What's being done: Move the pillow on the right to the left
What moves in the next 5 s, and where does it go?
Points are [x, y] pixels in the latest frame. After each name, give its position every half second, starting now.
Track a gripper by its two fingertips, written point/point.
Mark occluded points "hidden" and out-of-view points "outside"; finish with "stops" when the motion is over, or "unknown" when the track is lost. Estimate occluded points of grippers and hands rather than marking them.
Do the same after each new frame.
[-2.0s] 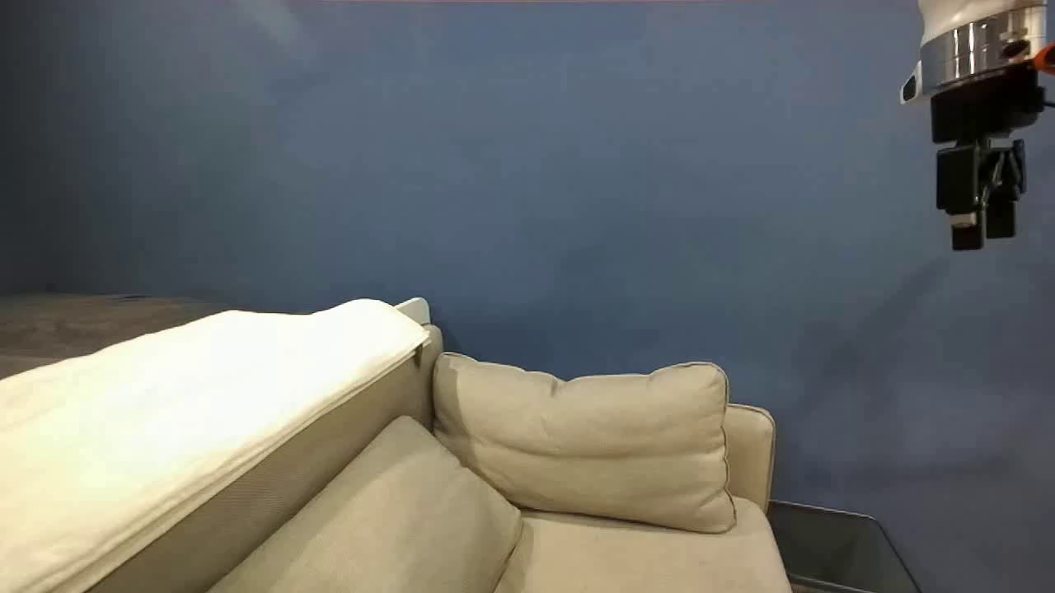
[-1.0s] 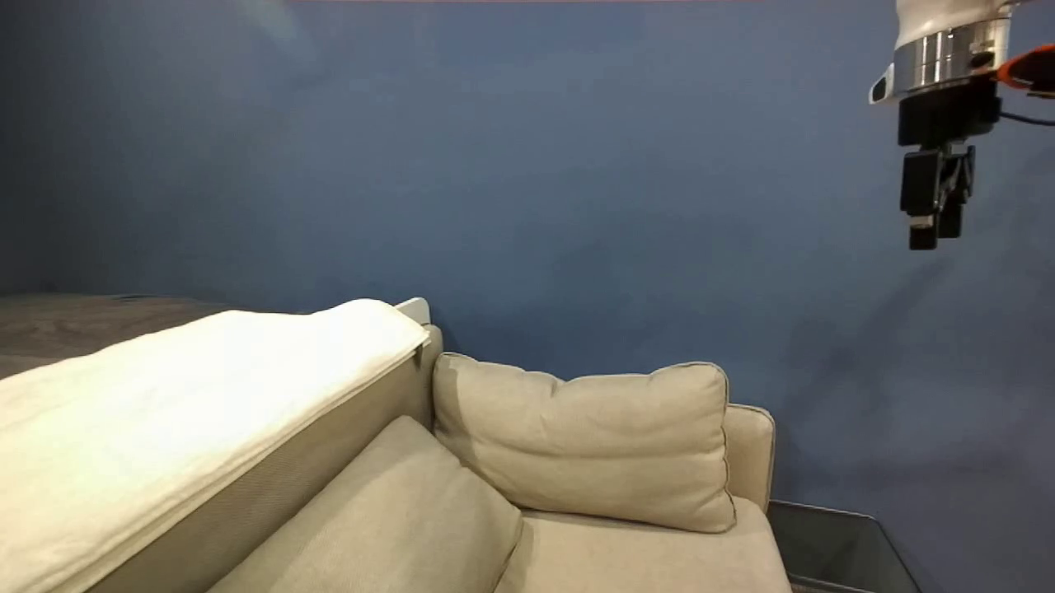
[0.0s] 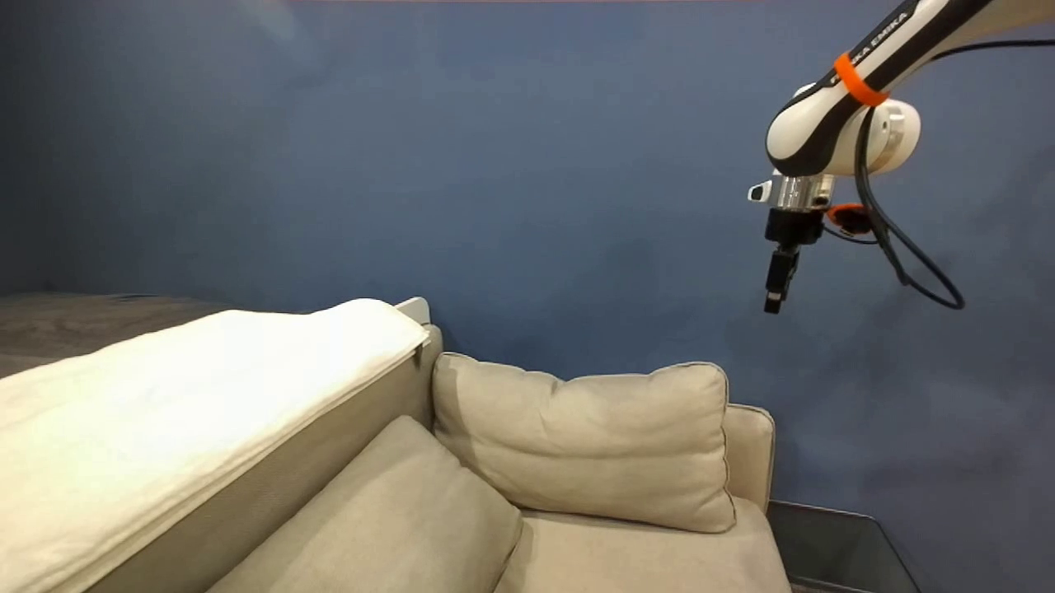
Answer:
gripper: [781, 300]/[773, 313] [758, 318]/[757, 330] [756, 317]/[755, 329] [743, 329]/[741, 341] [723, 347]/[720, 359] [701, 366]/[698, 378] [696, 376]/[692, 388] [696, 381]/[695, 387] [694, 385]/[693, 387] [694, 374]/[693, 375] [698, 358]/[698, 360]

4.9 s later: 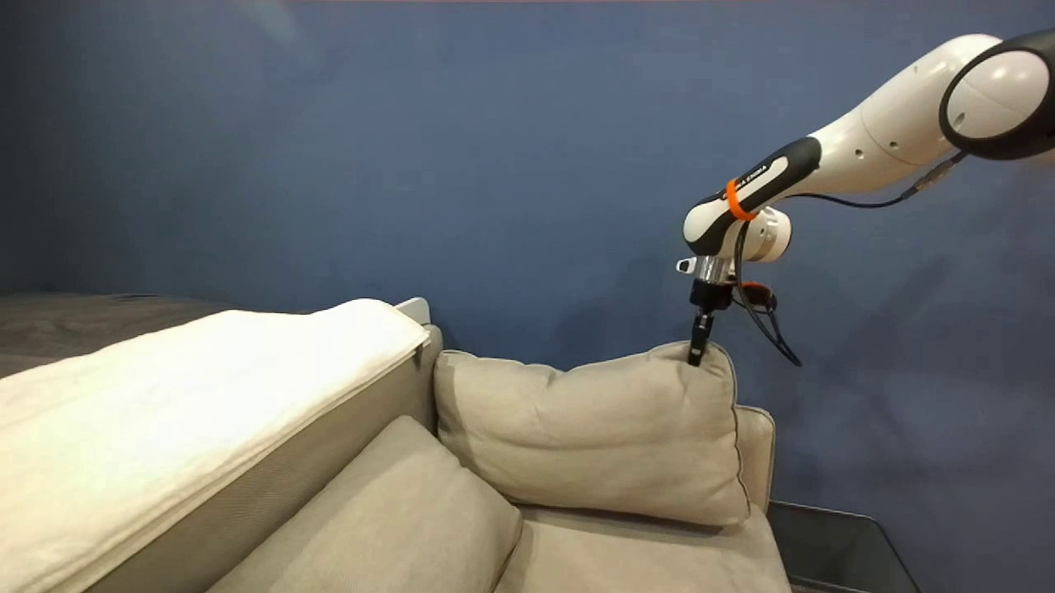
beige rectangular pillow: [597, 435] [618, 430] [687, 443] [743, 468] [741, 475] [735, 481] [728, 498] [720, 525] [703, 541] [670, 543] [643, 544]
gripper: [696, 363]/[696, 365] [718, 350]/[718, 352] [791, 355]/[791, 356] [858, 371]/[858, 372] [842, 387]/[843, 386] [812, 385]/[813, 383] [818, 393]/[819, 391] [867, 483]/[866, 479] [844, 536]/[840, 529] [770, 547]/[766, 538] [757, 581]/[753, 571]

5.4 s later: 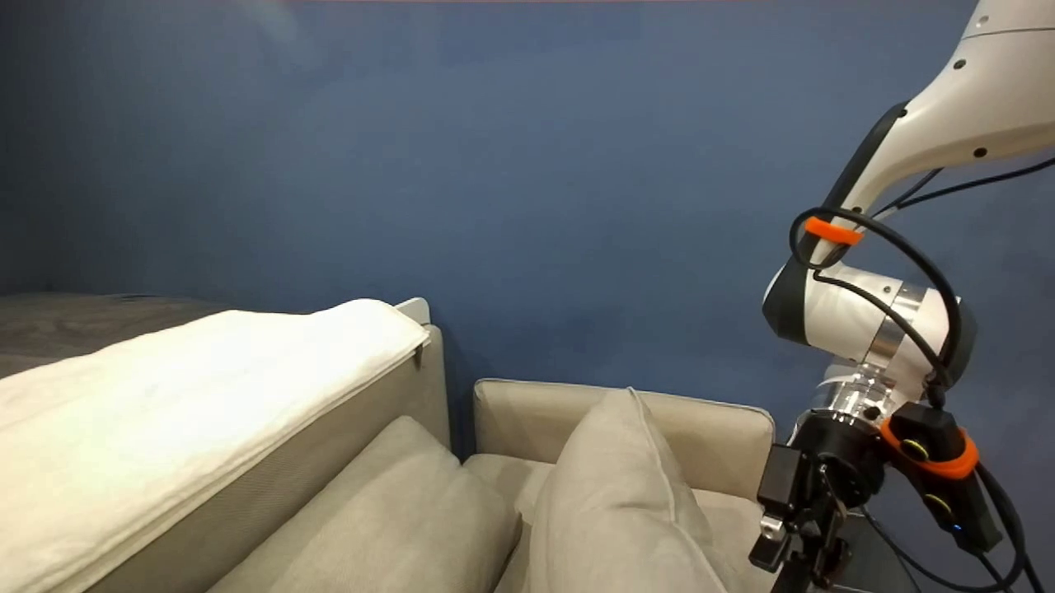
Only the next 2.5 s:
beige rectangular pillow: [626, 544] [682, 544] [713, 542] [724, 540] stops
gripper: outside/[767, 573] outside/[776, 529] [881, 548]/[829, 513] [890, 421]/[846, 418] [891, 343]/[862, 358] [893, 348]/[863, 364]

